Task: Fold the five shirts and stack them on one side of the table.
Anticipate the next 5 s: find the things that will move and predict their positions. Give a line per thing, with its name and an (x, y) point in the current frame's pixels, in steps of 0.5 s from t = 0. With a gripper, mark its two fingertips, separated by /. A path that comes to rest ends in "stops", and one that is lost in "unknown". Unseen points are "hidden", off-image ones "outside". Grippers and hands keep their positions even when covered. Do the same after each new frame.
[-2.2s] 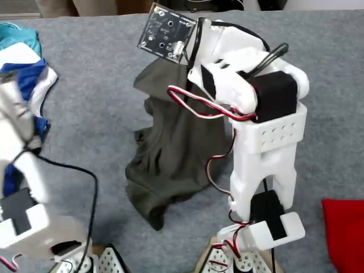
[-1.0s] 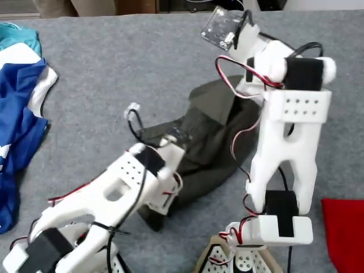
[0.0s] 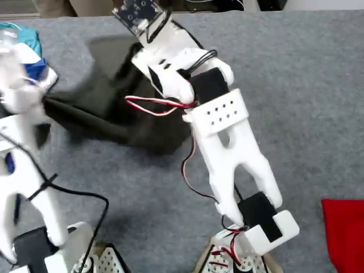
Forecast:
dark olive T-shirt: (122, 100) (113, 106) (148, 132) (156, 144) (156, 149) (156, 151) (156, 151) (156, 151) (151, 157) (154, 168) (162, 171)
left gripper: (45, 104)/(41, 105) (36, 99)/(32, 101) (103, 143)/(98, 144) (134, 164)/(123, 168) (140, 125)/(111, 142) (112, 130)/(88, 138) (111, 138)/(86, 139) (109, 138)/(85, 139) (105, 133)/(78, 136) (105, 134)/(78, 136) (131, 141)/(106, 143)
right gripper: (135, 52)/(139, 49) (175, 64)/(179, 61) (235, 121)/(239, 119) (246, 137)/(259, 123) (225, 122)/(259, 77) (176, 122)/(199, 104) (168, 126)/(185, 117) (177, 118)/(182, 116) (193, 135)/(198, 133) (232, 172)/(237, 169) (265, 196)/(273, 192)

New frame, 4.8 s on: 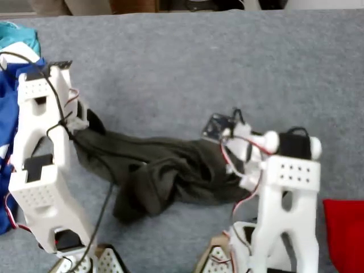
dark olive T-shirt: (159, 171) (166, 171) (171, 172) (171, 172) (171, 172) (171, 172) (171, 172) (171, 171) (164, 163) (156, 158) (147, 157)
left gripper: (105, 134)/(78, 136) (172, 152)/(147, 152) (226, 167)/(204, 166) (229, 172)/(211, 169) (231, 172)/(217, 170) (233, 175)/(223, 173) (229, 175)/(225, 174) (220, 163)/(215, 162) (156, 116)/(152, 116) (108, 92)/(104, 92) (92, 95)/(87, 96)
right gripper: (246, 187)/(250, 184) (294, 209)/(307, 204) (333, 227)/(353, 219) outside outside outside outside outside (293, 185)/(313, 188) (270, 177)/(288, 178) (232, 165)/(246, 162)

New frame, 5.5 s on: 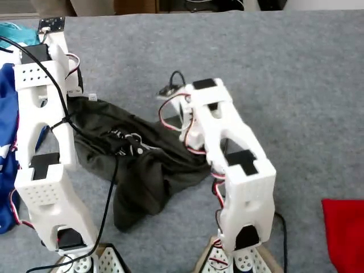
dark olive T-shirt: (139, 156) (136, 155) (133, 155) (132, 155) (132, 155) (135, 146) (132, 147) (130, 149) (131, 148) stops
left gripper: (76, 99)/(71, 100) (65, 93)/(60, 94) (59, 91)/(55, 92) (60, 92)/(55, 93) (60, 93)/(56, 94) (60, 93)/(56, 94) (60, 93)/(56, 94) (59, 93)/(55, 94) stops
right gripper: (193, 152)/(205, 147) (195, 149)/(214, 138) (190, 145)/(211, 132) (180, 140)/(195, 131) (183, 143)/(191, 138) (188, 117)/(193, 115) (191, 129)/(198, 125) (185, 151)/(194, 146) (194, 131)/(208, 124) (197, 119)/(213, 111) (195, 126)/(205, 120)

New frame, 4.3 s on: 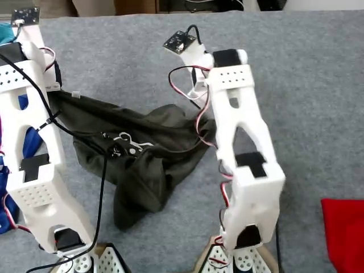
dark olive T-shirt: (132, 147) (132, 147) (132, 147) (130, 156) (131, 160) (134, 160) (134, 160) (134, 160) (134, 159) (137, 147) (141, 134)
left gripper: (57, 92)/(53, 93) (57, 92)/(53, 93) (57, 92)/(53, 93) (51, 104)/(47, 105) (57, 121)/(52, 122) (58, 123)/(53, 124) (58, 123)/(53, 124) (58, 123)/(53, 124) (58, 123)/(53, 124) (53, 113)/(48, 114) (45, 99)/(40, 100)
right gripper: (202, 114)/(219, 104) (191, 128)/(204, 121) (200, 122)/(206, 119) (204, 148)/(208, 146) (206, 185)/(212, 183) (213, 159)/(230, 149) (210, 165)/(226, 157) (211, 167)/(221, 162) (213, 163)/(217, 160) (219, 137)/(224, 134) (225, 122)/(230, 120)

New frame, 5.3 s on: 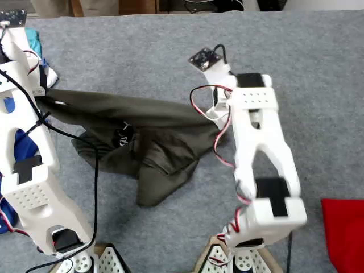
dark olive T-shirt: (139, 136) (139, 137) (139, 138) (139, 138) (139, 138) (139, 138) (139, 138) (138, 138) (122, 113) (128, 98) (151, 88)
left gripper: (44, 98)/(40, 99) (44, 98)/(40, 99) (44, 98)/(40, 99) (44, 98)/(40, 99) (44, 98)/(40, 99) (44, 98)/(40, 99) (44, 97)/(40, 98) (44, 96)/(39, 97) (39, 37)/(34, 39) (23, 28)/(18, 31) (5, 27)/(1, 31)
right gripper: (221, 129)/(226, 126) (200, 146)/(216, 136) (176, 173)/(195, 159) (162, 179)/(177, 164) (160, 179)/(172, 168) (166, 177)/(170, 174) (172, 164)/(176, 161) (177, 151)/(181, 148) (213, 71)/(218, 68) (242, 37)/(248, 33) (288, 17)/(299, 6)

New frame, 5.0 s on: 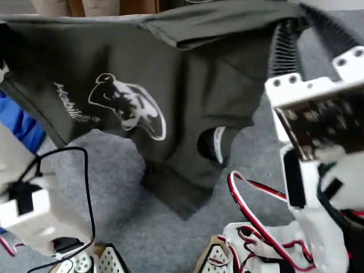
dark olive T-shirt: (151, 88) (160, 104) (159, 109) (151, 106) (151, 110) (152, 100) (152, 107) (154, 115) (155, 122) (158, 126) (160, 130)
left gripper: (5, 27)/(1, 31) outside outside (31, 56)/(26, 58) (72, 49)/(68, 50) (75, 25)/(71, 26) (78, 46)/(73, 47) (72, 71)/(67, 72) (66, 94)/(61, 95) (75, 108)/(71, 109) (78, 118)/(74, 119)
right gripper: (288, 17)/(299, 6) (328, 25)/(338, 18) (327, 18)/(337, 16) (265, 10)/(273, 9) (210, 30)/(214, 28) (198, 17)/(202, 14) (200, 33)/(205, 30) (205, 53)/(210, 51) (210, 74)/(214, 72) (212, 100)/(217, 98) (222, 139)/(226, 137)

